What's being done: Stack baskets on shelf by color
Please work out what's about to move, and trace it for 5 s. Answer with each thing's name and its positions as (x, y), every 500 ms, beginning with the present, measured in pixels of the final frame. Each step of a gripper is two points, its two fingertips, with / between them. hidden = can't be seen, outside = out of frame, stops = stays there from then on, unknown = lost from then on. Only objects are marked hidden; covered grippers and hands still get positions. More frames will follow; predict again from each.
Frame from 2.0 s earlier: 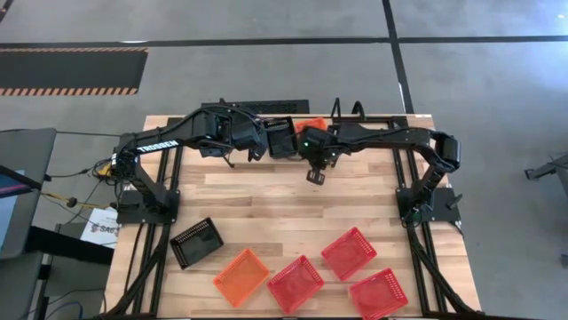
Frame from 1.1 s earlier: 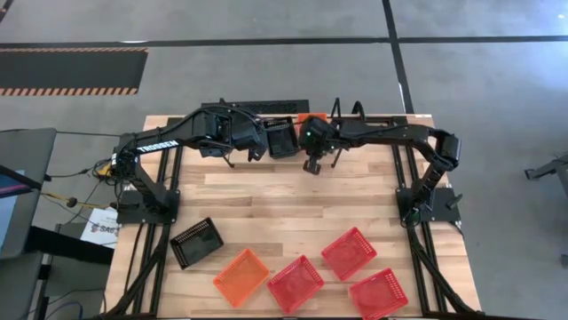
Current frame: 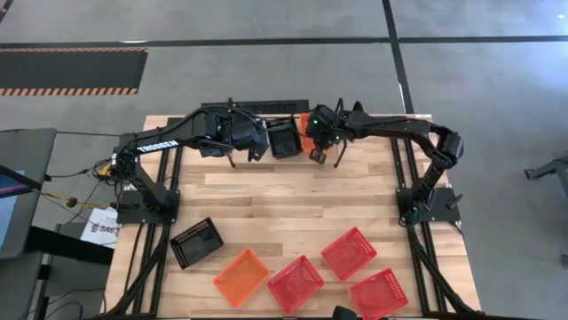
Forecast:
robot's left gripper: (243, 125)/(248, 129) (243, 125)/(248, 129) (243, 125)/(248, 129) (243, 125)/(248, 129) (243, 125)/(248, 129) (243, 126)/(249, 130) (243, 126)/(249, 130) (244, 127)/(249, 131) (246, 130)/(251, 134) (238, 133)/(244, 137) (211, 148)/(216, 151)
robot's right gripper: (314, 143)/(314, 143) (308, 154)/(308, 154) (314, 155)/(314, 155) (309, 165)/(309, 165) (307, 177)/(307, 177) (314, 169)/(314, 169) (320, 168)/(320, 167) (324, 160)/(324, 160) (313, 162)/(313, 162) (294, 182)/(294, 182) (310, 150)/(310, 150)

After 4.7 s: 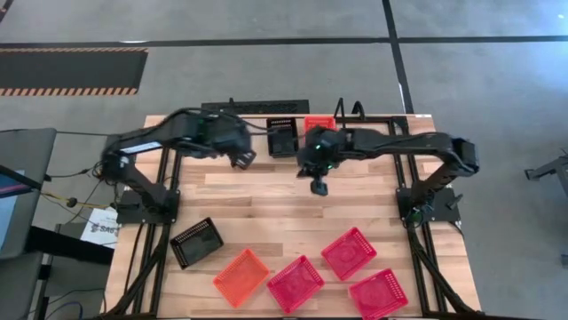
black basket: (196, 243) (196, 243) (196, 243) (196, 243) (196, 243) (202, 243) (230, 220) (266, 153) (280, 124) (281, 126) (279, 131)
robot's left gripper: (233, 137)/(239, 141) (200, 170)/(202, 171) (200, 215)/(201, 215) (188, 223)/(193, 227) (187, 223)/(195, 231) (197, 233)/(205, 239) (222, 220)/(222, 220) (251, 128)/(251, 128) (276, 118)/(276, 118) (267, 124)/(267, 124) (266, 131)/(266, 131)
robot's right gripper: (297, 177)/(297, 177) (321, 138)/(321, 138) (326, 126)/(326, 126) (325, 129)/(325, 128) (325, 129)/(325, 128) (325, 129)/(325, 128) (326, 128)/(326, 128) (335, 119)/(335, 119) (362, 108)/(362, 108) (371, 110)/(371, 110) (371, 110)/(371, 110)

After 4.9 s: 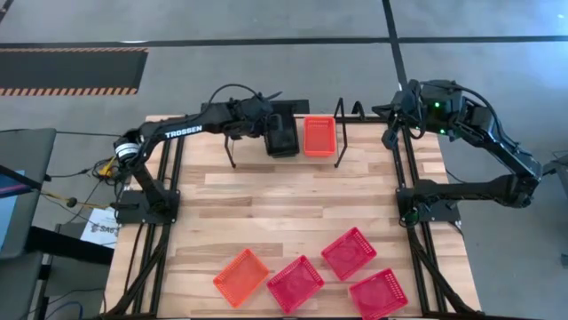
robot's left gripper: (267, 128)/(267, 128) (265, 131)/(265, 131) (265, 131)/(265, 131) (265, 131)/(265, 131) (268, 128)/(268, 128) (266, 127)/(271, 127) (278, 112)/(282, 113) (245, 152)/(245, 152) (248, 181)/(248, 181) (249, 163)/(249, 163) (244, 151)/(245, 151)
robot's right gripper: (371, 110)/(371, 110) (371, 111)/(371, 111) (371, 111)/(371, 111) (371, 111)/(371, 111) (371, 111)/(371, 111) (371, 111)/(371, 111) (371, 113)/(371, 112) (365, 118)/(366, 117) (350, 127)/(351, 126) (373, 156)/(374, 155) (375, 187)/(376, 186)

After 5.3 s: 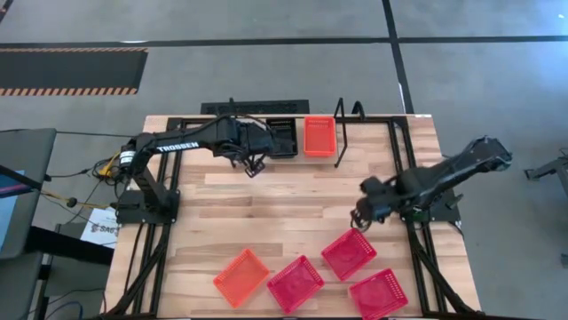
red basket: (349, 253) (349, 253) (349, 253) (346, 226) (343, 193) (348, 159) (326, 145) (313, 150) (320, 150) (298, 136) (263, 126)
robot's left gripper: (243, 147)/(244, 148) (246, 147)/(246, 147) (249, 148)/(249, 148) (250, 150)/(250, 151) (263, 148)/(263, 148) (302, 137)/(303, 138) (308, 136)/(313, 145) (306, 131)/(311, 141) (308, 130)/(308, 130) (287, 123)/(287, 123) (247, 121)/(247, 121)
robot's right gripper: (368, 214)/(370, 213) (366, 239)/(374, 233) (360, 242)/(368, 234) (360, 238)/(361, 237) (362, 181)/(362, 181) (368, 147)/(368, 147) (345, 133)/(345, 132) (325, 140)/(325, 140) (331, 140)/(332, 139) (338, 126)/(346, 110) (374, 114)/(381, 104)

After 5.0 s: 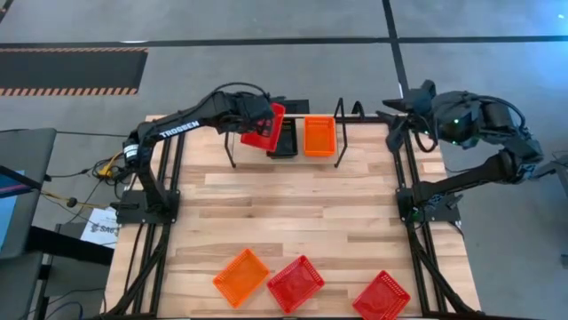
red basket: (263, 126) (260, 125) (258, 126) (269, 113) (275, 106) (272, 108) (265, 117) (258, 127) (254, 133) stops
robot's left gripper: (247, 121)/(247, 121) (243, 123)/(243, 123) (243, 123)/(243, 123) (253, 111)/(253, 111) (261, 101)/(261, 101) (258, 100)/(258, 100) (239, 123)/(239, 123) (236, 130)/(236, 130) (241, 135)/(241, 135) stops
robot's right gripper: (374, 114)/(381, 104) (381, 118)/(384, 113) (338, 114)/(339, 113) (303, 123)/(304, 121) (286, 119)/(291, 112) (288, 118)/(293, 112) (308, 102)/(313, 94) (317, 109)/(321, 100) (317, 110)/(321, 101) (317, 112)/(321, 103) (314, 128)/(317, 121)

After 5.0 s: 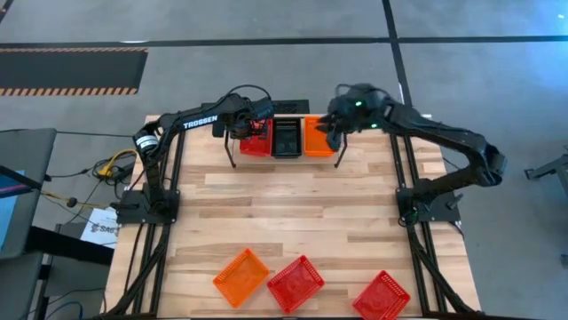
robot's left gripper: (242, 136)/(242, 136) (242, 136)/(242, 136) (243, 137)/(243, 137) (243, 137)/(243, 137) (243, 137)/(243, 137) (244, 131)/(246, 132) (239, 132)/(243, 133) (236, 114)/(237, 114) (218, 103)/(218, 103) stops
robot's right gripper: (314, 128)/(317, 121) (289, 145)/(289, 145) (273, 151)/(273, 151) (273, 144)/(273, 144) (271, 143)/(271, 143) (272, 145)/(272, 145) (272, 146)/(272, 146) (269, 143)/(269, 143) (259, 178)/(259, 178) (252, 180)/(252, 180) (254, 162)/(254, 162)

